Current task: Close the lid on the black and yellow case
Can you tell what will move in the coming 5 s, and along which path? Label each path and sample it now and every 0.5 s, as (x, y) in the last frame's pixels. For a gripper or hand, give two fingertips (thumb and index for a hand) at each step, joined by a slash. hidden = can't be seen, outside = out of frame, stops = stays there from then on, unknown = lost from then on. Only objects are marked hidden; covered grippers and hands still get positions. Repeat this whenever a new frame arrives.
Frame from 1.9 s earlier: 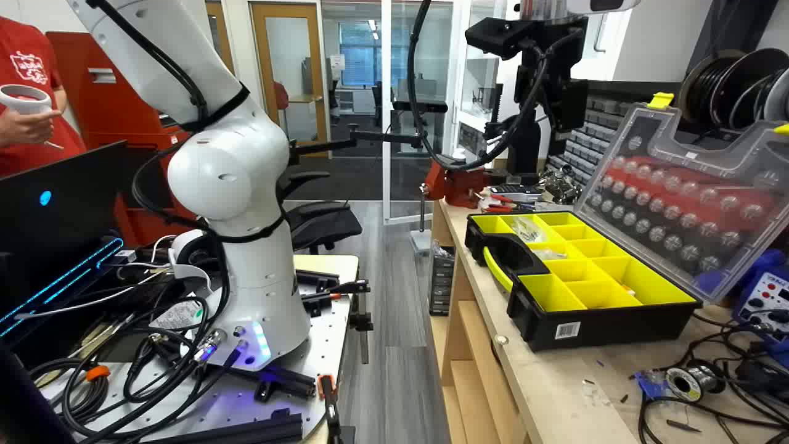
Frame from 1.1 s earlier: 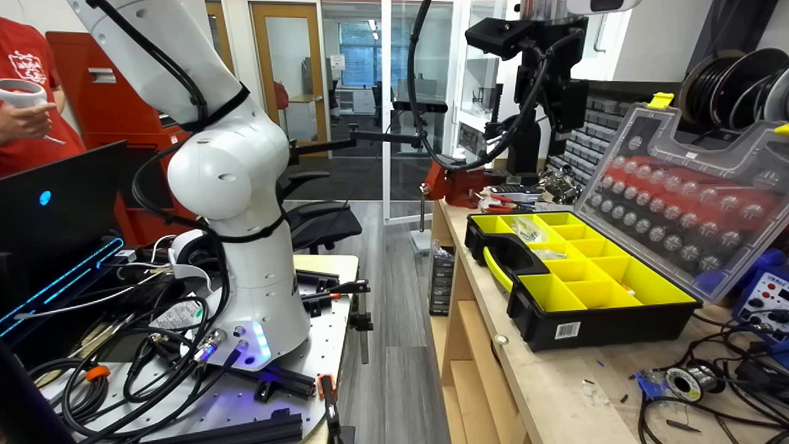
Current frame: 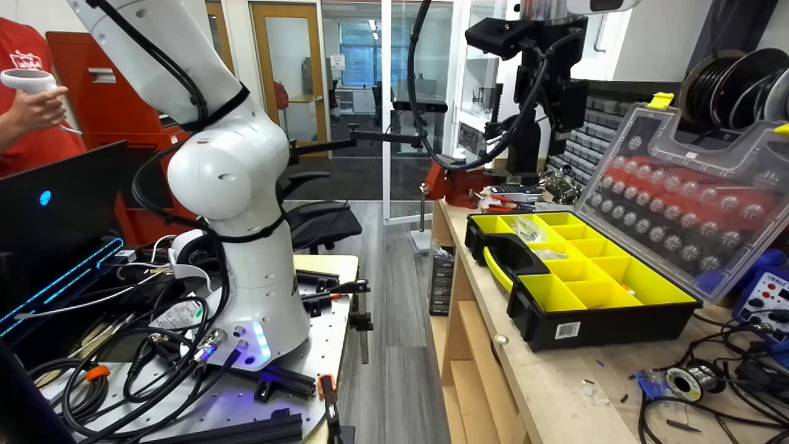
operator's hand: (39, 85)/(68, 90) (76, 90)/(104, 90) (93, 90)/(119, 89) (98, 87)/(124, 87) (105, 84)/(131, 84) (113, 79)/(138, 77) (120, 75)/(144, 73) (123, 71)/(147, 69) (127, 68)/(151, 66) (131, 72)/(154, 71) (135, 76)/(158, 75)
gripper: (557, 154)/(529, 134) (570, 148)/(539, 131) (596, 143)/(557, 132) (612, 148)/(571, 139) (615, 149)/(573, 140) (650, 143)/(604, 137) (686, 134)/(636, 132) (739, 130)/(680, 130) (770, 122)/(707, 124) outside/(728, 120) outside/(729, 129)

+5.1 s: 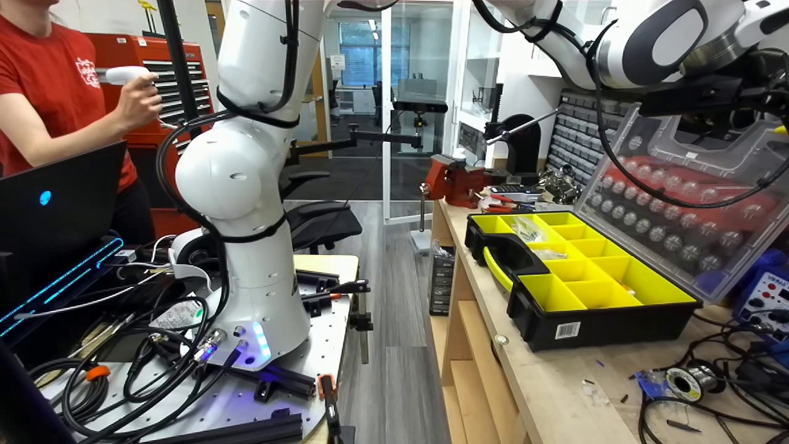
clear plastic case lid with yellow latches: (681, 196) (681, 196) (681, 196) (681, 196) (681, 196) (676, 194) (669, 193) (661, 193) (650, 194) (635, 197) (612, 209)
operator's hand: (136, 76)/(159, 75) (137, 73)/(160, 71) (126, 72)/(148, 74) (106, 59)/(130, 61) (77, 48)/(101, 52) (52, 45)/(77, 50) (42, 50)/(69, 56) (37, 58)/(65, 65) (39, 78)/(69, 87) (45, 99)/(77, 111) (51, 109)/(88, 126)
gripper: outside/(730, 131) outside/(744, 128) outside/(773, 135) outside/(787, 137) outside/(787, 136) outside/(773, 130) outside/(752, 125) (766, 121)/(726, 126) (741, 125)/(702, 130) (706, 135)/(667, 140) (646, 163)/(612, 164)

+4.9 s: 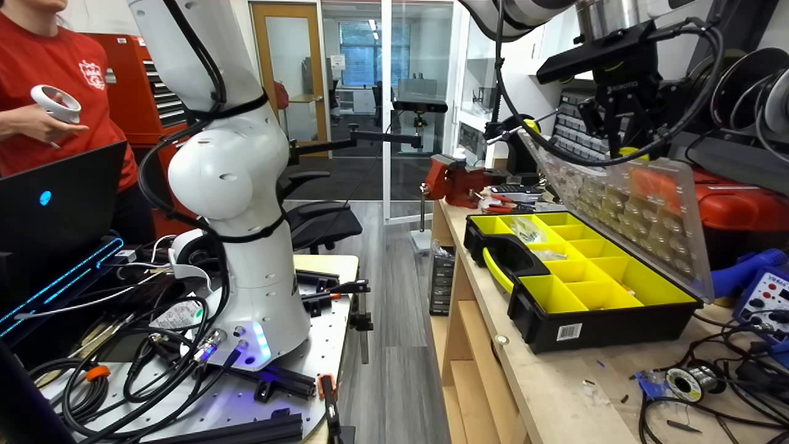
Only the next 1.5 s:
clear plastic case lid with yellow latches: (615, 206) (590, 229) (577, 250) (572, 259)
operator's hand: (51, 110)/(88, 127) (51, 104)/(91, 121) (60, 90)/(101, 103) (67, 85)/(108, 97)
gripper: (656, 157)/(622, 159) (616, 204)/(562, 198) (613, 208)/(555, 201) (596, 186)/(542, 175)

